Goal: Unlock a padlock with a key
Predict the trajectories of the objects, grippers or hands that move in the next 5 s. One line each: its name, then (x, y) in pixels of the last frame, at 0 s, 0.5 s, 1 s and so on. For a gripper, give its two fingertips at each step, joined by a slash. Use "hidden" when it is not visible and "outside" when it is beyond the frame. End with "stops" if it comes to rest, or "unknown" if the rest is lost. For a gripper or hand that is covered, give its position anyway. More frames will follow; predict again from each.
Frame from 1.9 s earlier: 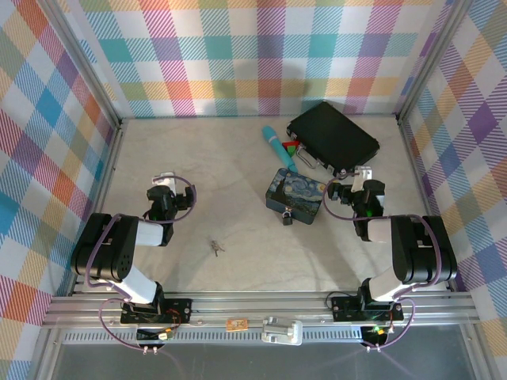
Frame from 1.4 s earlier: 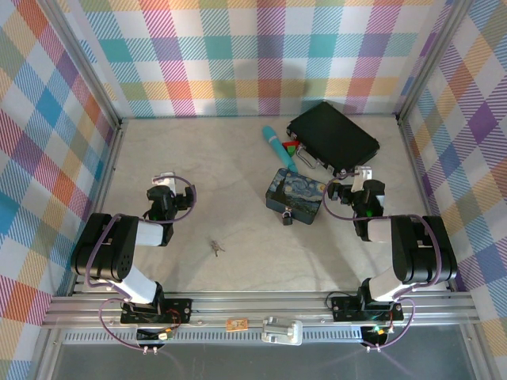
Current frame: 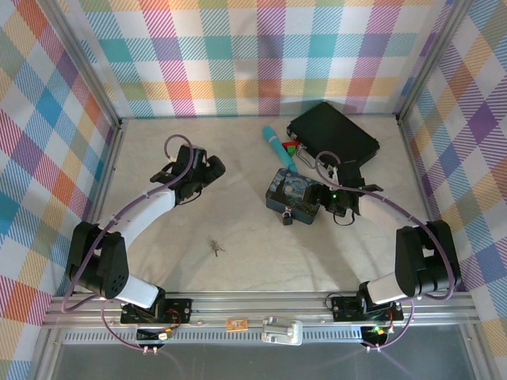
blue Starry Night tin box: (295, 196) (272, 192) (245, 186) (242, 182) stops
small dark padlock: (287, 217) (271, 215) (251, 207) stops
small keys on a ring: (216, 248) (216, 248) (216, 248) (216, 248) hidden hidden (216, 248) (220, 249) (220, 249) (242, 238) (266, 228)
robot's left gripper: (194, 179)/(217, 165) (188, 179)/(211, 164) (184, 183)/(207, 167) (178, 202)/(200, 185) (173, 222)/(194, 204) (163, 230)/(182, 211) (158, 223)/(178, 205) (154, 220)/(176, 202) (153, 220)/(175, 202) (157, 219)/(177, 202) (179, 217)/(192, 202)
robot's right gripper: (307, 197)/(326, 203) (286, 194)/(299, 195) (256, 175)/(269, 175) (254, 186)/(271, 182) (228, 242)/(244, 233) (207, 244)/(221, 234) (211, 240)/(220, 234) (219, 241)/(227, 236) (213, 242)/(223, 237) (225, 238)/(226, 238) (273, 217)/(273, 217)

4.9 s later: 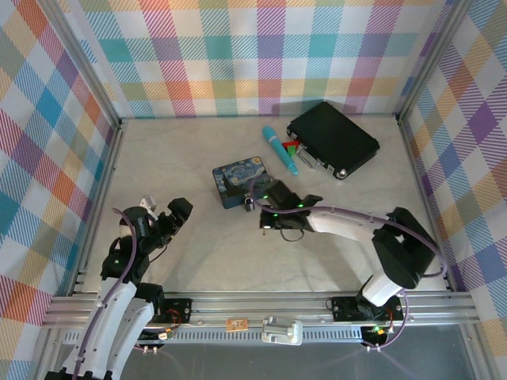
small keys on a ring: (265, 227) (271, 229) (276, 231) (277, 232) (278, 231) (281, 228) (274, 220) (270, 220) (268, 220) stops
robot's left gripper: (174, 217)/(189, 202) (206, 223)/(223, 211) (211, 219)/(229, 207) (210, 219)/(228, 206) (210, 217)/(228, 204) (228, 219)/(244, 210) (240, 219)/(255, 213) (249, 220)/(258, 210) (260, 215)/(264, 202) (263, 212)/(265, 204) (268, 207)/(268, 206)
robot's right gripper: (263, 218)/(263, 218) (283, 221)/(286, 222) (282, 221)/(292, 222) (276, 228)/(285, 226) (281, 224)/(282, 224) (282, 220)/(282, 220) (273, 216)/(273, 216) (270, 213)/(271, 213) (267, 211)/(267, 211) (268, 214)/(268, 214) (270, 216)/(272, 217)

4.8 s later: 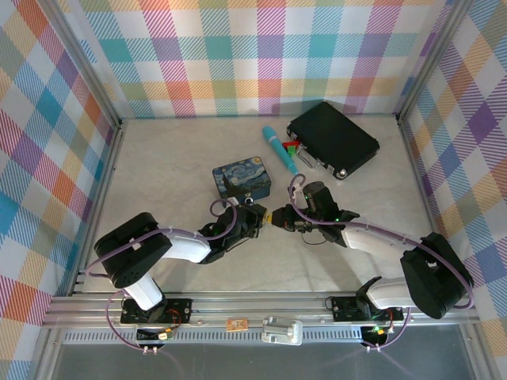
small keys on a ring: (265, 219) (268, 213) (271, 206) (269, 203) (268, 201) (268, 203) (269, 205) (269, 207) (269, 205) (269, 199) (269, 199)
robot's left gripper: (267, 207)/(267, 206) (268, 203)/(268, 202) (272, 186)/(272, 186) (272, 183)/(272, 183) (273, 179)/(273, 179) (263, 184)/(271, 182) (255, 184)/(266, 186) (269, 189)/(270, 189) (269, 188)/(269, 188) (268, 183)/(268, 183) (268, 183)/(269, 183)
robot's right gripper: (269, 217)/(269, 217) (275, 206)/(283, 206) (276, 201)/(281, 200) (272, 197)/(274, 196) (270, 196)/(271, 195) (270, 198)/(270, 198) (271, 200)/(271, 200) (271, 203)/(271, 203) (272, 200)/(274, 197) (274, 197)/(277, 195) (269, 197)/(271, 195)

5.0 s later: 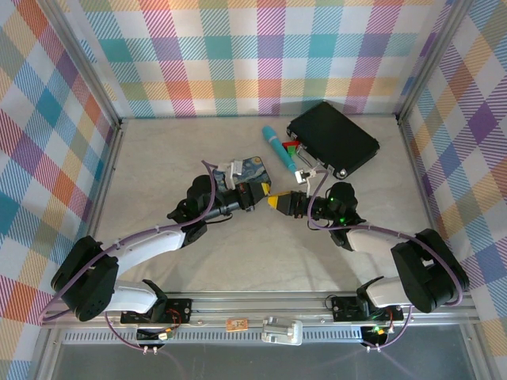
small keys on a ring: (269, 199) (268, 202) (267, 205) (267, 205) (272, 206) (281, 208) (286, 211) stops
robot's left gripper: (268, 183)/(269, 183) (268, 188)/(269, 188) (265, 186)/(265, 186) (264, 185)/(264, 185) (239, 187)/(252, 184) (233, 210)/(247, 209) (241, 205)/(254, 204) (242, 205)/(254, 204) (245, 200)/(255, 199) (249, 198)/(255, 197) (251, 199)/(258, 198)
robot's right gripper: (269, 197)/(271, 195) (269, 197)/(269, 196) (267, 200)/(268, 199) (268, 199)/(268, 199) (272, 202)/(272, 202) (286, 206)/(286, 206) (288, 209)/(288, 209) stops

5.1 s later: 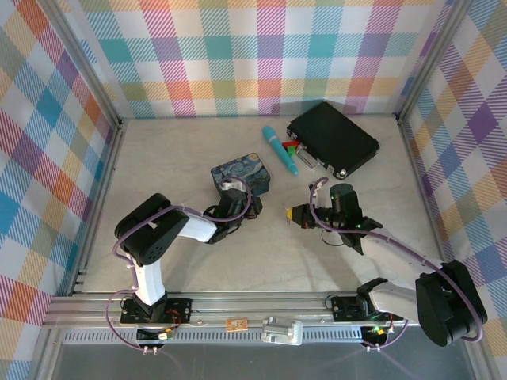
blue Starry Night tin box: (241, 178) (240, 177) (239, 181) (244, 181) (249, 182) stops
small keys on a ring: (287, 213) (287, 214) (287, 217) (280, 218) (274, 220) (273, 219) stops
robot's left gripper: (251, 199)/(259, 198) (256, 195)/(257, 195) (254, 202)/(255, 202) (259, 204)/(260, 203) (262, 201)/(262, 200) stops
robot's right gripper: (290, 209)/(290, 209) (290, 209)/(290, 209) (289, 213)/(289, 213) (281, 215)/(281, 215) (274, 218)/(274, 218) (273, 215)/(273, 215) stops

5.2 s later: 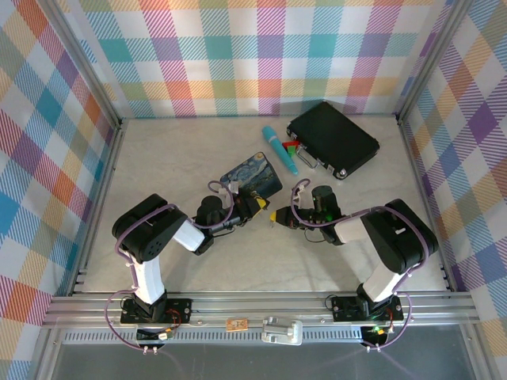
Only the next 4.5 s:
blue Starry Night tin box: (251, 181) (252, 181) (252, 181) (252, 181) (253, 181) (255, 182) (256, 182) (255, 180) (250, 175) (246, 172)
small dark padlock: (262, 200) (263, 200) (263, 200) (263, 200) (263, 201) (265, 202) (265, 201) (263, 196) (258, 186) (255, 181)
small keys on a ring: (271, 217) (273, 218) (273, 217) (273, 216) (273, 215) (275, 215) (274, 212) (271, 206) (267, 197) (265, 192)
robot's left gripper: (264, 201)/(265, 200) (265, 201)/(265, 200) (265, 201)/(265, 201) (265, 201)/(266, 201) (266, 201)/(266, 201) (267, 202)/(268, 202) (268, 201)/(268, 201) (267, 199)/(267, 199) (262, 186)/(262, 185) (261, 181)/(261, 181)
robot's right gripper: (271, 214)/(271, 214) (274, 215)/(274, 215) (274, 214)/(274, 214) (274, 213)/(274, 213) (273, 212)/(273, 212) (275, 213)/(275, 213) (273, 207)/(273, 207) (272, 204)/(272, 204) (268, 190)/(268, 190) (267, 185)/(267, 185)

